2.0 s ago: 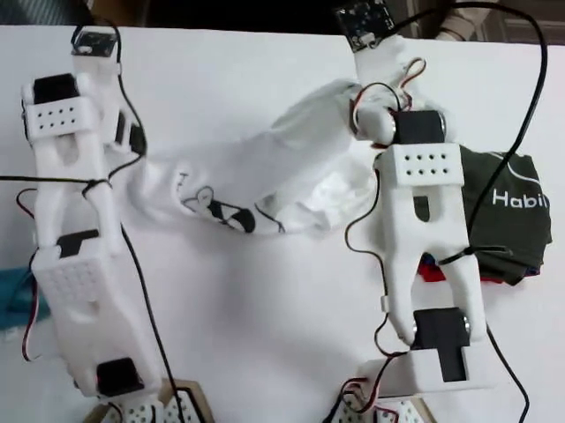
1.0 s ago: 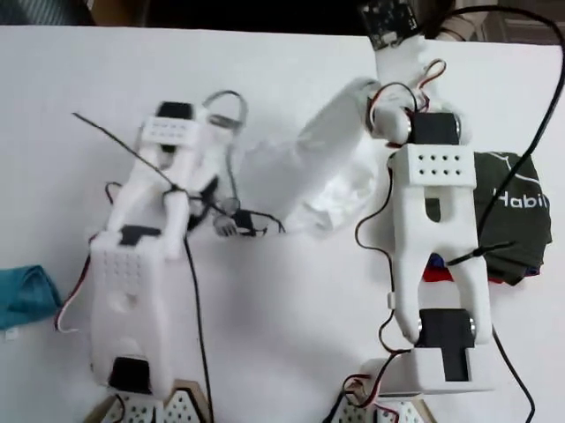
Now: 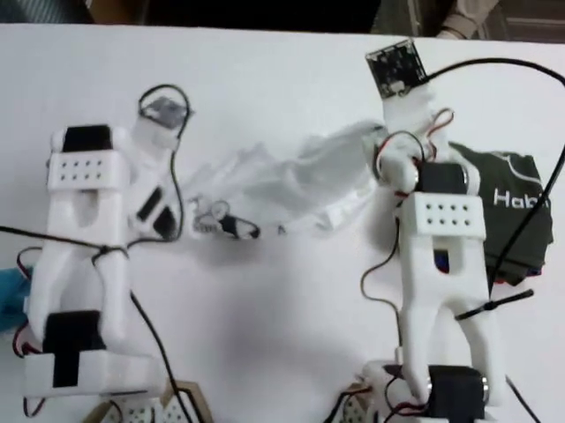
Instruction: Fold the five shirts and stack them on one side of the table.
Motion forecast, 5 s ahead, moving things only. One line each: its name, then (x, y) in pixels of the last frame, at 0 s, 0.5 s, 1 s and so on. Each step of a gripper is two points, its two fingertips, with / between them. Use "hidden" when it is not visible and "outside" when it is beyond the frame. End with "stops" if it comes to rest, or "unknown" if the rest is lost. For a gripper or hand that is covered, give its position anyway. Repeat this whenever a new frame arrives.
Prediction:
white printed T-shirt: (271, 189) (271, 189) (271, 189) (271, 189) (274, 188) (274, 183) (264, 168) (248, 148) (253, 171) (260, 209) (264, 238)
left gripper: (171, 240)/(141, 232) (176, 180)/(148, 180) (181, 185)/(156, 185) (186, 190)/(164, 190) (188, 184)/(177, 184) (169, 175)/(163, 174) (137, 154)/(130, 154) (104, 127)/(97, 127) (67, 117)/(60, 120) (24, 134)/(18, 139) (22, 154)/(15, 158)
right gripper: (374, 134)/(380, 130) (373, 133)/(380, 130) (373, 133)/(380, 130) (373, 133)/(380, 130) (373, 133)/(380, 130) (368, 129)/(374, 125) (367, 101)/(374, 93) (371, 59)/(380, 44) (429, 73)/(442, 54) (496, 107)/(515, 82) (532, 141)/(556, 111)

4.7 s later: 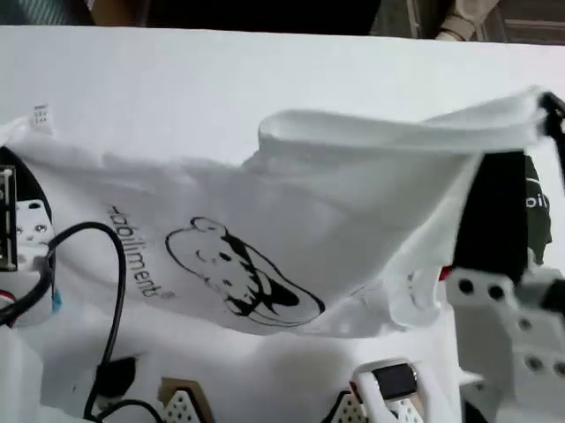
white printed T-shirt: (262, 226) (265, 246) (258, 234) (251, 221) (245, 209) (245, 218) (245, 227) (245, 235) (245, 241) (245, 251) (248, 256)
left gripper: (5, 147)/(0, 152) (33, 159)/(25, 162) (47, 156)/(39, 160) (61, 154)/(54, 157) (75, 152)/(68, 155) (84, 161)/(77, 164) (94, 171)/(87, 172) (103, 181)/(96, 181) (110, 223)/(103, 222) (103, 256)/(96, 254) (103, 267)/(96, 265)
right gripper: (523, 122)/(543, 94) (539, 154)/(563, 123) (482, 117)/(502, 90) (426, 80)/(441, 58) (370, 43)/(379, 26) (363, 77)/(371, 64) (356, 111)/(363, 102) (349, 145)/(356, 139) (365, 158)/(373, 152) (368, 189)/(376, 183) (366, 210)/(374, 205)

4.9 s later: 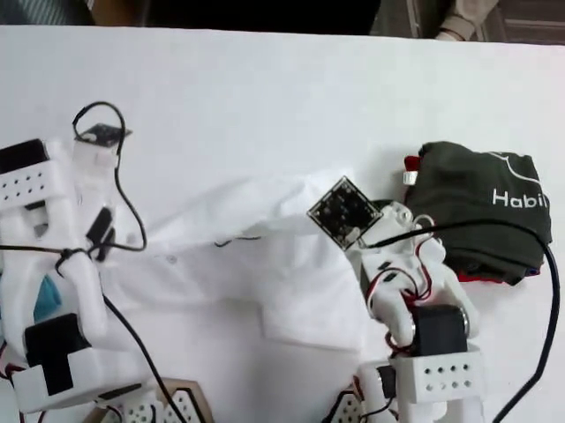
white printed T-shirt: (247, 256) (252, 259) (251, 262) (248, 263) (246, 265) (245, 265) (243, 265) (238, 261) (234, 256) stops
left gripper: (101, 260)/(94, 258) (111, 294)/(104, 292) (116, 298)/(109, 294) (125, 281)/(107, 274) (135, 263)/(106, 255) (135, 246)/(104, 236) (125, 229)/(100, 220) (99, 211)/(93, 209) (93, 194)/(85, 194) (96, 210)/(77, 211) (99, 226)/(69, 227)
right gripper: (367, 207)/(375, 202) (362, 222)/(371, 217) (350, 242)/(359, 237) (350, 224)/(369, 205) (350, 206)/(378, 174) (346, 204)/(377, 171) (341, 211)/(369, 184) stops

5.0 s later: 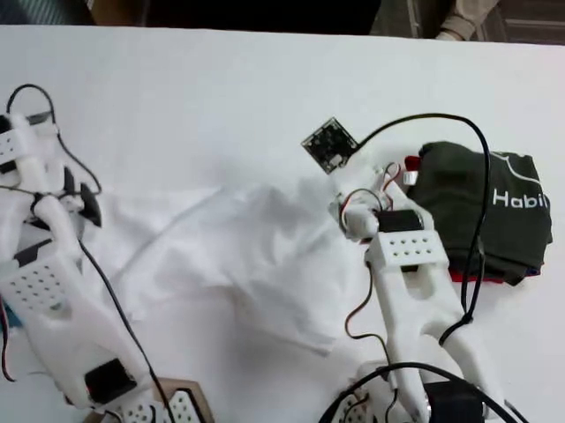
white printed T-shirt: (231, 256) (231, 256) (229, 251) (223, 245) stops
left gripper: (99, 226)/(69, 227) (91, 239)/(79, 238) (90, 217)/(83, 216) (85, 192)/(79, 192) (91, 196)/(84, 196) (93, 172)/(73, 175) (123, 169)/(98, 172) (126, 172)/(102, 175) (135, 187)/(109, 188) (134, 216)/(106, 214) (125, 221)/(98, 219)
right gripper: (341, 211)/(369, 184) (341, 211)/(369, 184) (341, 211)/(369, 184) (341, 211)/(369, 184) (341, 211)/(369, 184) (341, 211)/(369, 184) (336, 216)/(364, 189) (314, 237)/(339, 211) (285, 280)/(303, 252) (258, 323)/(266, 293) (252, 332)/(257, 303)

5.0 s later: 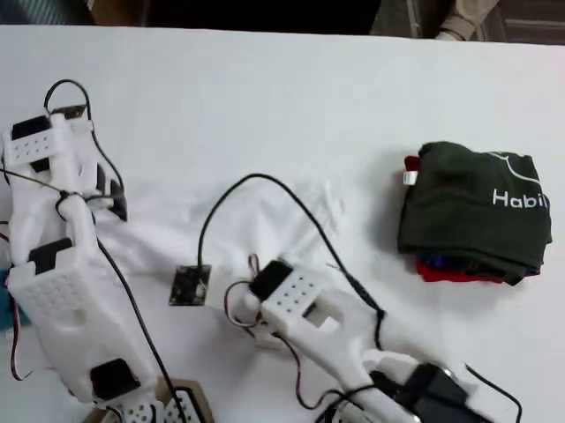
white printed T-shirt: (223, 243) (219, 243) (219, 243) (215, 241) (212, 237) (211, 234) stops
left gripper: (125, 221)/(98, 219) (97, 213)/(71, 215) (99, 216)/(72, 217) (86, 220)/(60, 222) (84, 221)/(58, 223) (86, 221)/(60, 222) (89, 220)/(62, 221) (91, 219)/(64, 220) (93, 218)/(66, 219) stops
right gripper: (252, 332)/(257, 303) (260, 343)/(260, 319) (258, 338)/(259, 329) (246, 313)/(248, 305) (248, 276)/(250, 268) (248, 229)/(250, 221) (247, 192)/(249, 183) (245, 197)/(248, 182) (243, 201)/(247, 181) (229, 218)/(236, 198) (262, 200)/(271, 181)

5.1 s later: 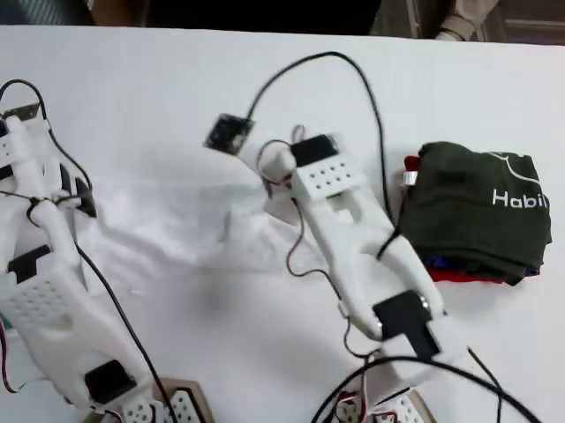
white printed T-shirt: (209, 231) (209, 231) (209, 231) (208, 231) (200, 229) (190, 218) (232, 216) (237, 223) stops
left gripper: (95, 218)/(68, 219) (97, 220)/(69, 221) (104, 229)/(75, 230) (103, 230)/(78, 232) (80, 219)/(73, 219) (102, 167)/(95, 168) (248, 175)/(241, 173) (296, 203)/(290, 199) (287, 202)/(269, 192) (196, 164)/(166, 158) (78, 183)/(47, 189)
right gripper: (271, 194)/(281, 175) (301, 216)/(312, 198) (323, 197)/(336, 180) (322, 202)/(336, 184) (320, 206)/(335, 189) (354, 198)/(369, 182) (463, 189)/(483, 182) (492, 219)/(513, 214) (476, 218)/(497, 213) (412, 213)/(430, 204) (311, 189)/(327, 175)

